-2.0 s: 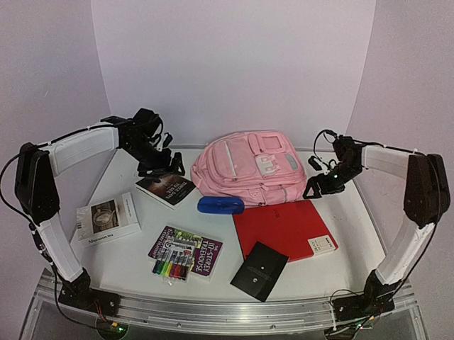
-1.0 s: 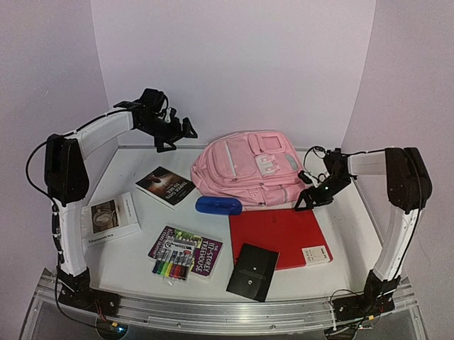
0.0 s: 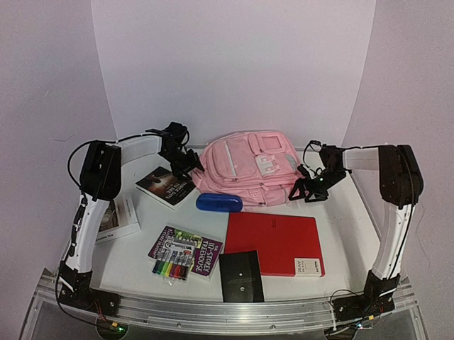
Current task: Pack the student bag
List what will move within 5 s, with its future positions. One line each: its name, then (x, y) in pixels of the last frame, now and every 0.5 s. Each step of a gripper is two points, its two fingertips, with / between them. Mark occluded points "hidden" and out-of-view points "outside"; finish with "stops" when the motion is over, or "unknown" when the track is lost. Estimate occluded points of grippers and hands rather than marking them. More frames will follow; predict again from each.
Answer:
pink backpack: (249, 169) (256, 167) (267, 157) (270, 161) (272, 163) (272, 164) (273, 163) (273, 161) (273, 160) (270, 158) (268, 159)
robot's left gripper: (192, 179)/(203, 171) (208, 171)/(210, 169) (220, 154)/(221, 152) (224, 140)/(225, 138) (226, 145)/(227, 144) (227, 145)/(228, 144) (227, 146)/(228, 145) (219, 144)/(229, 135) (232, 134)/(248, 134) (245, 184)/(256, 191) (258, 187)/(267, 196)
robot's right gripper: (290, 198)/(306, 200) (291, 196)/(307, 198) (301, 186)/(319, 185) (311, 183)/(329, 178) (310, 173)/(327, 164) (257, 166)/(269, 154) (246, 167)/(248, 165) (248, 154)/(248, 154) (246, 144)/(246, 144) (244, 140)/(244, 140) (241, 142)/(241, 142)

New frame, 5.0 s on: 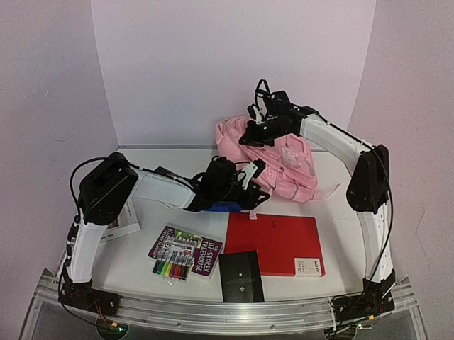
pink backpack: (268, 159) (267, 159) (265, 160) (264, 160) (263, 161) (262, 163) (264, 166) (266, 171) (270, 174) (274, 174) (275, 174)
robot's left gripper: (259, 187)/(268, 196) (264, 187)/(271, 194) (258, 197)/(265, 203) (262, 190)/(268, 196) (264, 194)/(268, 197) (257, 197)/(257, 198) (256, 196)/(257, 197) (244, 180)/(244, 179) (233, 170)/(234, 168) (208, 160)/(214, 155) (230, 167)/(242, 173)
robot's right gripper: (241, 142)/(241, 142) (235, 145)/(235, 145) (235, 144)/(235, 144) (236, 141)/(236, 141) (235, 142)/(235, 142) (234, 143)/(234, 143) (237, 145)/(237, 145) (237, 151)/(237, 151) (241, 158)/(241, 158) (247, 157)/(247, 157) (248, 157)/(248, 157)

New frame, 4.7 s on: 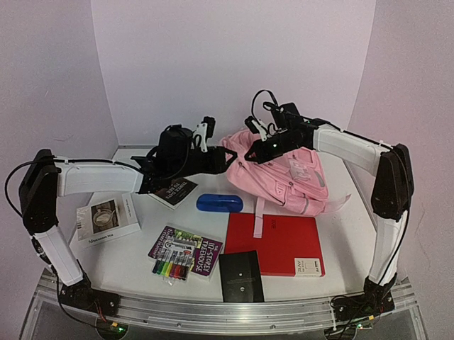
pink backpack: (275, 174) (275, 174) (275, 174) (276, 174) (277, 174) (277, 174) (277, 174) (277, 174) (280, 177) (285, 174) (287, 173)
robot's left gripper: (223, 154)/(234, 154) (238, 173)/(248, 180) (237, 166)/(238, 167) (228, 165)/(228, 165) (229, 164)/(239, 170) (235, 169)/(244, 175) (234, 170)/(236, 171) (230, 167)/(231, 167) (227, 166)/(227, 166) (235, 171)/(235, 171) (247, 182)/(247, 182)
robot's right gripper: (248, 157)/(248, 157) (248, 158)/(248, 158) (247, 158)/(247, 158) (248, 158)/(248, 158) (248, 160)/(248, 160) (247, 160)/(247, 160) (247, 160)/(247, 160) (248, 161)/(249, 161) (258, 171)/(258, 171) (272, 173)/(273, 173) (275, 170)/(285, 154)

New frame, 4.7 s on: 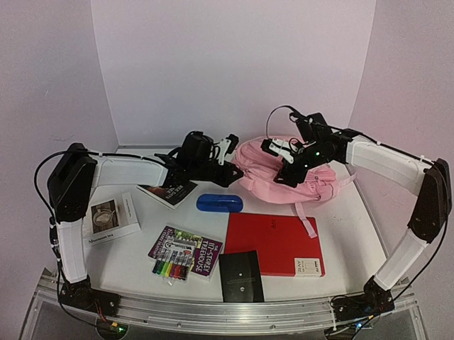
pink backpack: (286, 171) (287, 174) (289, 176) (290, 178) (292, 179) (294, 180) (297, 177) stops
robot's left gripper: (241, 174)/(242, 174) (249, 184)/(250, 184) (249, 184)/(250, 184) (238, 176)/(238, 176) (251, 179)/(252, 179) (259, 184)/(259, 184) (257, 178)/(257, 178) (245, 168)/(246, 168) (247, 165)/(248, 165) (226, 171)/(235, 167) (217, 165)/(232, 159)
robot's right gripper: (276, 180)/(284, 162) (269, 175)/(278, 161) (272, 186)/(275, 181) (295, 180)/(295, 180) (303, 177)/(312, 162) (275, 189)/(282, 175) (280, 182)/(280, 182) (297, 174)/(297, 174) (303, 173)/(303, 173) (291, 177)/(291, 177) (272, 165)/(283, 157)

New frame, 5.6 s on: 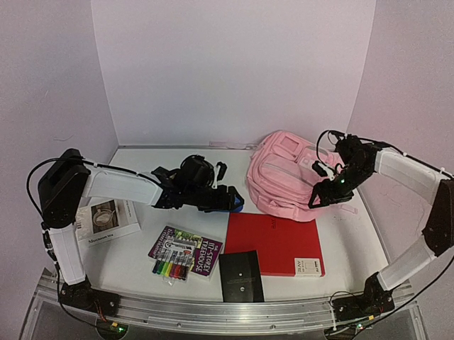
pink backpack: (294, 176) (294, 176) (294, 176) (294, 176) (294, 173) (293, 169) (293, 164) (293, 164) (293, 164) (293, 166) (294, 172)
red folder: (274, 244) (274, 244) (274, 244) (272, 243) (272, 238) (274, 231) (277, 223) (276, 220) (274, 215) (271, 204) (268, 181)
black envelope pouch: (241, 277) (241, 277) (241, 277) (241, 276) (240, 276) (238, 275) (237, 275) (234, 274) (228, 273) (222, 273) (222, 273)
robot's left gripper: (226, 204)/(242, 202) (223, 204)/(239, 202) (220, 203)/(237, 200) (221, 203)/(237, 199) (220, 202)/(237, 199) (223, 196)/(242, 197) (261, 208)/(280, 226) (282, 228)/(294, 253) (284, 221)/(289, 233) (280, 217)/(282, 222) (277, 183)/(281, 190)
robot's right gripper: (310, 205)/(326, 202) (318, 218)/(333, 227) (318, 230)/(327, 238) (313, 234)/(318, 239) (316, 226)/(316, 227) (318, 210)/(318, 210) (319, 199)/(319, 199) (319, 195)/(319, 195) (319, 192)/(319, 192) (317, 180)/(322, 191) (320, 156)/(327, 176)

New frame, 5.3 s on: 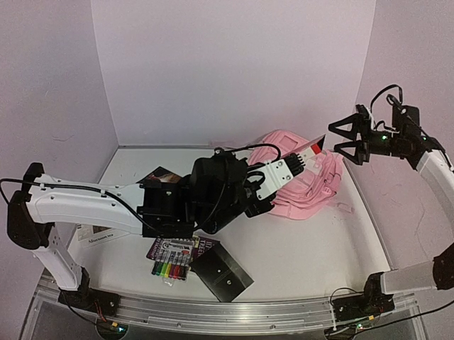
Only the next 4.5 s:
red folder: (266, 167) (270, 167) (273, 166) (277, 163) (283, 135) (284, 133) (280, 140) (272, 149) (262, 158) (226, 155)
robot's left gripper: (271, 167)/(275, 174) (275, 170)/(277, 177) (287, 183)/(287, 188) (290, 182)/(291, 195) (282, 201)/(285, 224) (200, 125)/(225, 141) (199, 152)/(208, 146) (219, 162)/(220, 157) (218, 161)/(218, 160) (188, 159)/(188, 158)
robot's right gripper: (329, 128)/(334, 148) (322, 139)/(325, 161) (314, 157)/(318, 169) (313, 163)/(313, 163) (320, 131)/(320, 132) (320, 133)/(320, 133) (319, 141)/(319, 141) (309, 150)/(309, 150) (303, 149)/(303, 152) (305, 135)/(323, 137)

